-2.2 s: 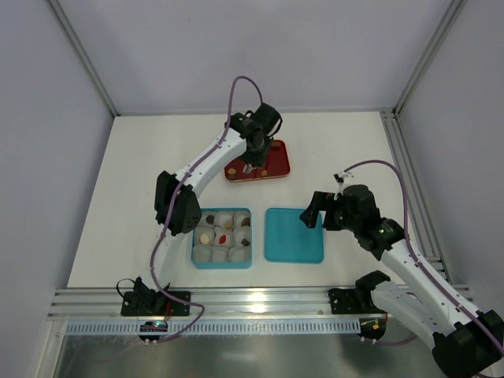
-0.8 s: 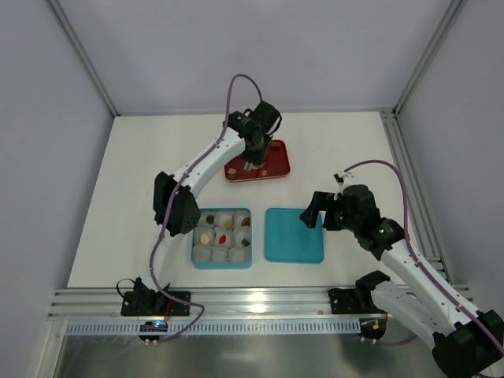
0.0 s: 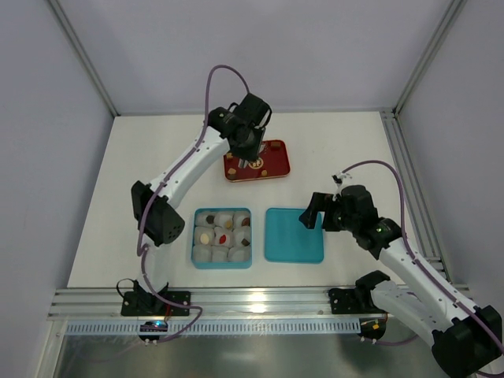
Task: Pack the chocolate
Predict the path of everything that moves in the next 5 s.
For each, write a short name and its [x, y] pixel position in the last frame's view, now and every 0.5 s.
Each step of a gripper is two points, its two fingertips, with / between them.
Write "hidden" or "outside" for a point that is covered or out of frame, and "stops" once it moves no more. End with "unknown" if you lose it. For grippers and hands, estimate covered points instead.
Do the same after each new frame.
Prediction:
metal tongs: [251, 156] [233, 175] [214, 198] [200, 219] [193, 230] [192, 235] [197, 240] [204, 249] [212, 254] stops
pale square chocolate: [263, 146] [248, 164] [230, 183] [219, 202] [215, 211] [215, 216] [222, 225] [231, 236] [241, 245] [242, 250] [241, 254]
robot's left gripper: [247, 159]/[253, 161] [228, 176]/[235, 178] [203, 204]/[211, 205] [189, 226]/[196, 227] [181, 239]/[188, 239] [181, 242]/[188, 242] [187, 248]/[194, 250] [193, 255]/[200, 258] [200, 260]/[206, 264] stops
robot's right gripper: [300, 218]/[324, 219] [298, 217]/[321, 219] [295, 217]/[318, 219] [292, 214]/[315, 216] [290, 214]/[313, 216] [289, 215]/[312, 217] [286, 217]/[309, 218] [281, 220]/[304, 220] stops

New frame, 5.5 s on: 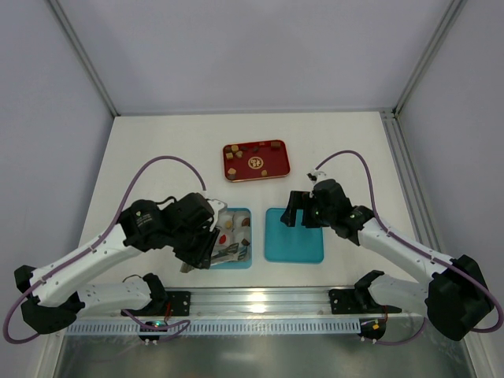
metal tongs: [214, 258] [202, 230] [189, 198] [175, 166] [174, 157] [175, 165] [176, 169] stops
robot's left gripper: [201, 262]/[209, 266] [203, 258]/[210, 261] [208, 229]/[216, 232] [176, 186]/[184, 186] [174, 172]/[181, 171] [174, 183]/[182, 182] [171, 186]/[185, 183] [166, 182]/[187, 179] [171, 150]/[193, 146] [243, 196]/[264, 200] [258, 217]/[278, 222]
robot's right gripper: [282, 219]/[305, 219] [282, 218]/[305, 219] [283, 218]/[306, 218] [285, 218]/[308, 216] [288, 220]/[311, 218] [288, 220]/[312, 218] [289, 222]/[313, 220] [291, 222]/[315, 220] [304, 219]/[329, 221] [316, 231]/[332, 236] [317, 233]/[323, 235]

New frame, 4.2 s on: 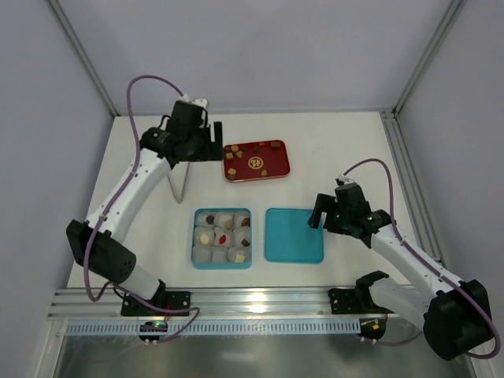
teal lid: [294, 235] [294, 235] [293, 234] [296, 231] [299, 227] [300, 220] [299, 216] [299, 214] [286, 202] [275, 203] [273, 205]
robot's left gripper: [200, 156]/[223, 155] [255, 208]/[276, 214] [258, 219]/[278, 224] [263, 212]/[283, 216] [269, 211]/[286, 213] [272, 213]/[288, 213] [276, 213]/[291, 211] [288, 211]/[289, 210] [276, 203]/[277, 202] [263, 203]/[264, 202] [260, 203]/[261, 202]
robot's right gripper: [309, 222]/[333, 227] [318, 235]/[331, 240] [318, 232]/[320, 233] [324, 234]/[324, 234] [331, 229]/[331, 229] [332, 222]/[332, 222] [331, 218]/[331, 219] [325, 218]/[329, 220] [299, 222]/[319, 219] [270, 238]/[290, 222] [268, 236]/[284, 218]

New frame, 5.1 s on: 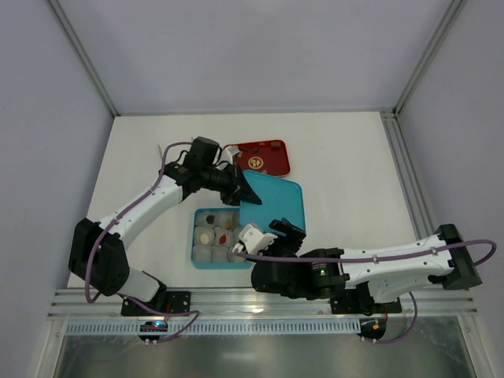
teal lid: [272, 205] [270, 206] [268, 207] [267, 210] [272, 210] [270, 212] [264, 214] [250, 221] [244, 223] [241, 226] [240, 231]
teal box with paper cups: [222, 239] [222, 239] [222, 239] [222, 239] [222, 239] [222, 239] [222, 239] [222, 239] [224, 239] [231, 239] [234, 238]
robot's left gripper: [259, 203]/[261, 202] [258, 204]/[259, 203] [256, 207]/[257, 205] [250, 210]/[262, 199] [229, 200]/[247, 188] [178, 173]/[197, 161] [171, 216]/[180, 209] [185, 237]/[187, 234] [191, 242]/[192, 241] [199, 240]/[200, 239] [202, 238]/[203, 236]
robot's right gripper: [267, 236]/[283, 218] [263, 233]/[272, 219] [265, 223]/[268, 217] [264, 220]/[265, 218] [269, 219]/[270, 218] [274, 212]/[276, 210] [268, 209]/[270, 208] [256, 220]/[256, 220] [251, 219]/[251, 220] [248, 222]/[249, 223] [247, 227]/[247, 228]

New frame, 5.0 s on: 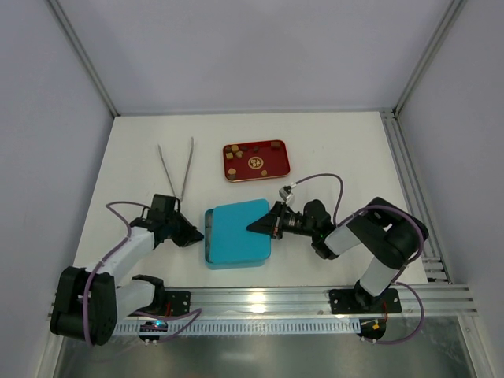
robot's right gripper: [247, 227]/[247, 228] [245, 228]/[246, 228] [241, 226]/[242, 227] [238, 227]/[239, 228] [238, 227]/[239, 228] [242, 227]/[243, 229] [249, 225]/[251, 227] [255, 223]/[256, 225] [259, 222]/[261, 225] [263, 222]/[265, 224] [265, 222]/[268, 225]

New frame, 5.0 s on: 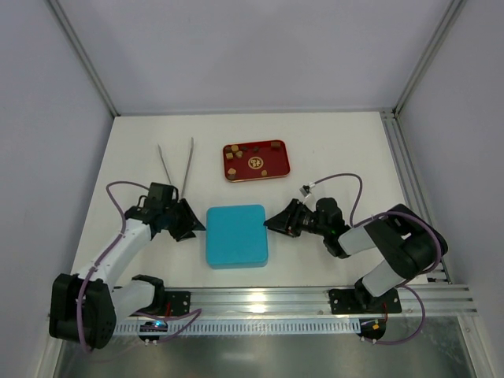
robot's left gripper: [196, 234]/[204, 228] [196, 233]/[205, 226] [200, 242]/[212, 230] [205, 241]/[216, 229] [206, 242]/[217, 231] [207, 244]/[217, 233] [208, 244]/[218, 234] [208, 241]/[217, 232] [207, 241]/[217, 232] [203, 244]/[214, 235] [199, 243]/[212, 232]

